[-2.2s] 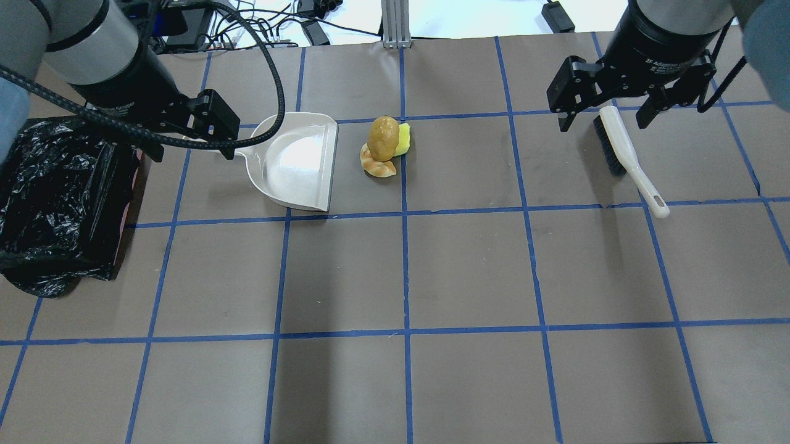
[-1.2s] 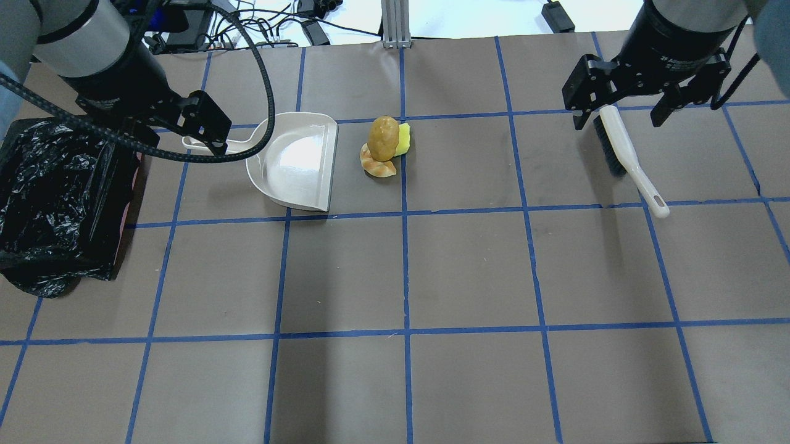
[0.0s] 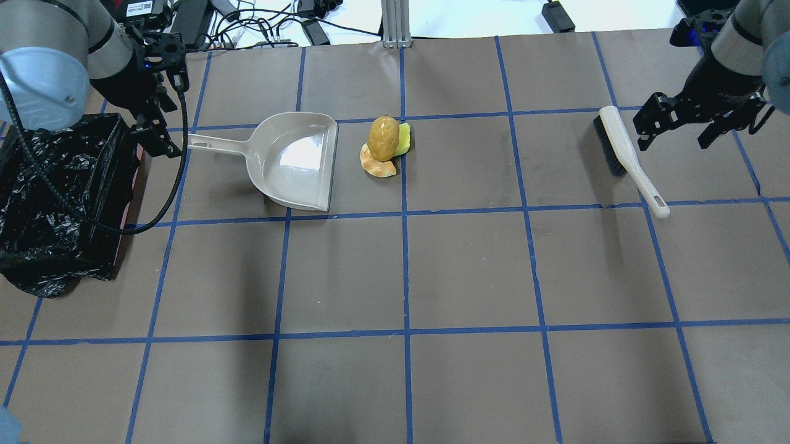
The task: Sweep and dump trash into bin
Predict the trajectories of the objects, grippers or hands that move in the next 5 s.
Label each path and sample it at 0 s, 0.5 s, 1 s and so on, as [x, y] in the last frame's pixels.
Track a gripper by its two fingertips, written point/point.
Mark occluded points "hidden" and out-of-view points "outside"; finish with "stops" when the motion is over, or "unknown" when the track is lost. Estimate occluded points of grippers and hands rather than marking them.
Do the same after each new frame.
white hand brush with black bristles: [626, 155] [626, 155] [626, 155] [626, 155] [626, 155] [626, 155] [626, 155] [625, 155] [625, 155] [617, 152] [575, 151]
robot's left gripper: [173, 114]/[178, 156] [179, 119]/[173, 158] [195, 124]/[186, 161] [208, 124]/[200, 160] [210, 133]/[205, 168] [211, 142]/[208, 168] [213, 151]/[211, 163] [211, 146]/[209, 159] stops
robot's right gripper: [644, 146]/[700, 144] [628, 159]/[679, 159] [628, 175]/[676, 172] [623, 189]/[669, 185] [634, 198]/[673, 196] [634, 199]/[666, 198] [632, 193]/[659, 193] [628, 192]/[651, 192] [634, 193]/[646, 193] [620, 188]/[633, 188] [557, 183]/[570, 182]

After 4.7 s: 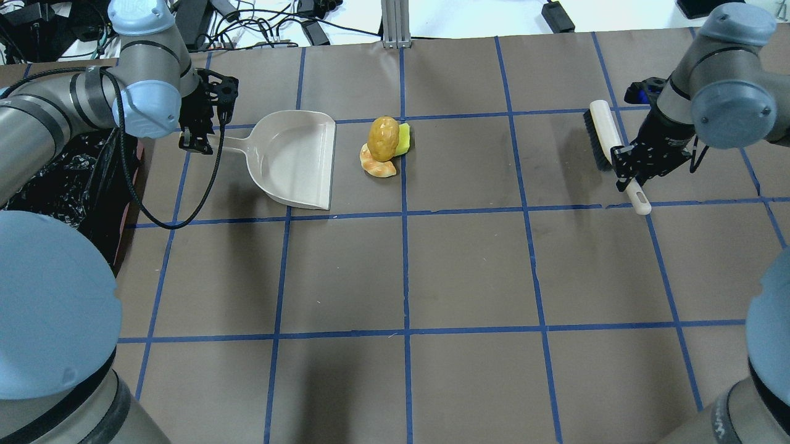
white hand brush with black bristles: [612, 150] [554, 151] [495, 152] [445, 152] [426, 157] [405, 159] [378, 157] [352, 158] [333, 159] [314, 160] [306, 159]
golden-brown potato: [384, 138] [384, 138] [384, 138] [384, 138] [384, 138] [378, 138] [359, 137] [340, 136] [321, 135] [301, 135] [289, 135]
robot's right gripper: [603, 185]/[615, 184] [527, 182]/[539, 182] [475, 189]/[487, 190] [438, 189]/[450, 191] [420, 194]/[432, 196] [401, 198]/[412, 200] [371, 194]/[383, 197] [338, 194]/[350, 198] [313, 191]/[324, 196] [289, 191]/[300, 196] [290, 191]/[301, 197]

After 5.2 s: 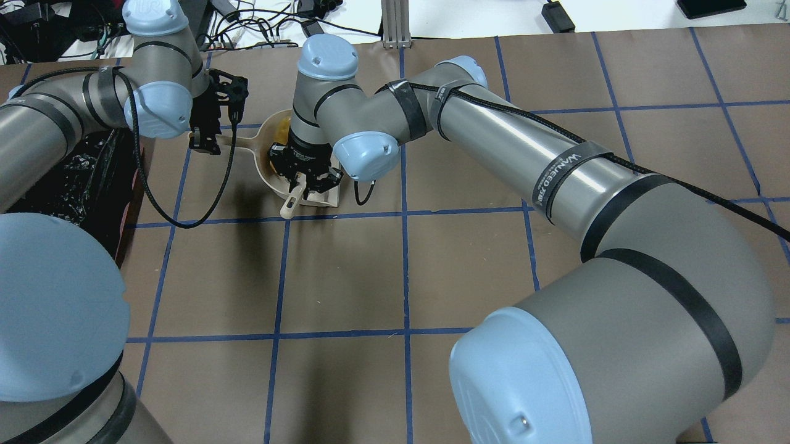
beige dustpan: [289, 155] [291, 151] [284, 142] [255, 129] [206, 126] [157, 124] [105, 137] [51, 156] [23, 165] [16, 169] [10, 172]
white hand brush with black bristles: [311, 158] [348, 144] [433, 122] [518, 118] [563, 130] [608, 141] [621, 146] [624, 149] [626, 150] [625, 153] [623, 158]
golden-brown potato: [290, 136] [290, 134] [281, 126] [251, 114] [202, 111] [153, 108] [98, 121] [41, 139] [12, 149] [6, 153] [0, 153]
yellow sponge: hidden [310, 130] [301, 122] [274, 110] [229, 106] [184, 102] [132, 115] [79, 133] [52, 143] [44, 149] [32, 152]
croissant: [285, 162] [286, 161] [278, 154] [250, 143] [201, 142] [152, 141] [96, 154] [37, 171] [6, 181] [2, 185] hidden
robot's left gripper: [219, 142]/[217, 154] [219, 140]/[217, 153] [212, 136]/[211, 148] [182, 125]/[182, 138] [129, 111]/[127, 124] [66, 118]/[62, 133] outside outside outside outside outside
robot's right gripper: [301, 189]/[313, 194] [335, 182]/[346, 186] [420, 155]/[432, 159] [525, 154]/[538, 155] [602, 167]/[616, 169] [624, 181]/[637, 181] [630, 184]/[643, 184] [633, 185]/[646, 185] [633, 188]/[645, 188] [632, 187]/[649, 187] [636, 175]/[683, 173]

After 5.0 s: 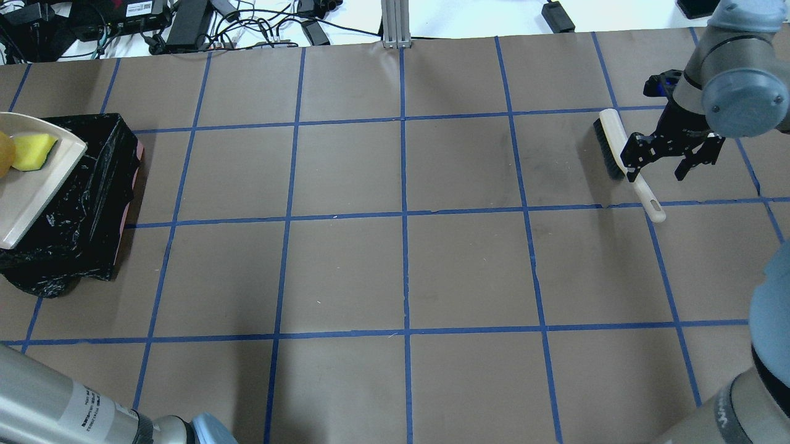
beige dustpan: [10, 171] [7, 172] [3, 167] [2, 165] [3, 160] [4, 154] [6, 150] [10, 151] [27, 150] [63, 141] [181, 126]
golden-brown potato: [0, 153] [0, 154] hidden hidden hidden [62, 228] stops
yellow sponge: [32, 152] [27, 155] [17, 159] [14, 162] [31, 164] [48, 166] hidden [60, 222] stops
croissant: hidden hidden hidden hidden hidden [31, 180] [57, 221] [49, 231] stops
robot's left gripper: outside outside outside outside outside outside outside outside outside [23, 71]/[9, 84] [125, 84]/[116, 98]
robot's right gripper: [634, 176]/[680, 175] [656, 147]/[712, 146] [658, 114]/[721, 120] [641, 113]/[704, 119] [609, 102]/[669, 109] [599, 95]/[661, 101] [591, 106]/[653, 112] [546, 118]/[605, 120] [535, 124]/[594, 124] [540, 126]/[601, 126] [541, 127]/[602, 127]

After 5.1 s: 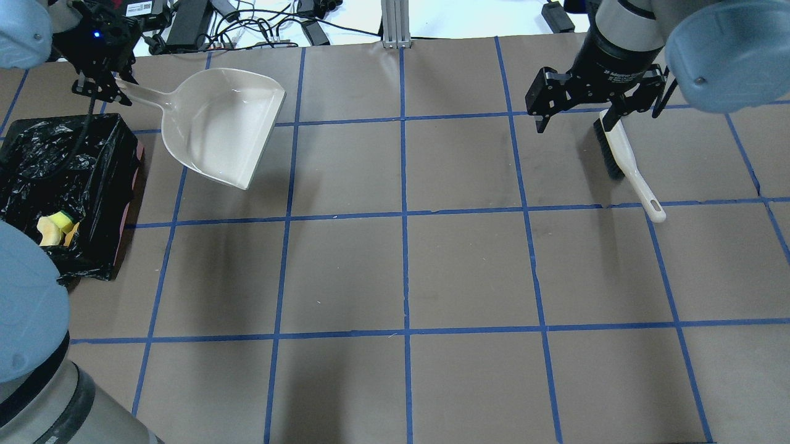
beige dustpan: [214, 122] [254, 123] [275, 134] [279, 146] [279, 154] stops
robot's left gripper: [134, 90]/[126, 104] [175, 110]/[172, 122] [201, 128]/[199, 140] [206, 138]/[204, 150] [209, 139]/[205, 156] [211, 110]/[205, 142] [201, 76]/[200, 114] [192, 73]/[207, 112] [189, 84]/[227, 114] [182, 114]/[236, 125] [189, 131]/[246, 132]
robot's right gripper: [541, 128]/[602, 127] [541, 131]/[602, 130] [549, 132]/[612, 129] [566, 131]/[631, 125] [562, 128]/[626, 124] [555, 124]/[620, 121] stops

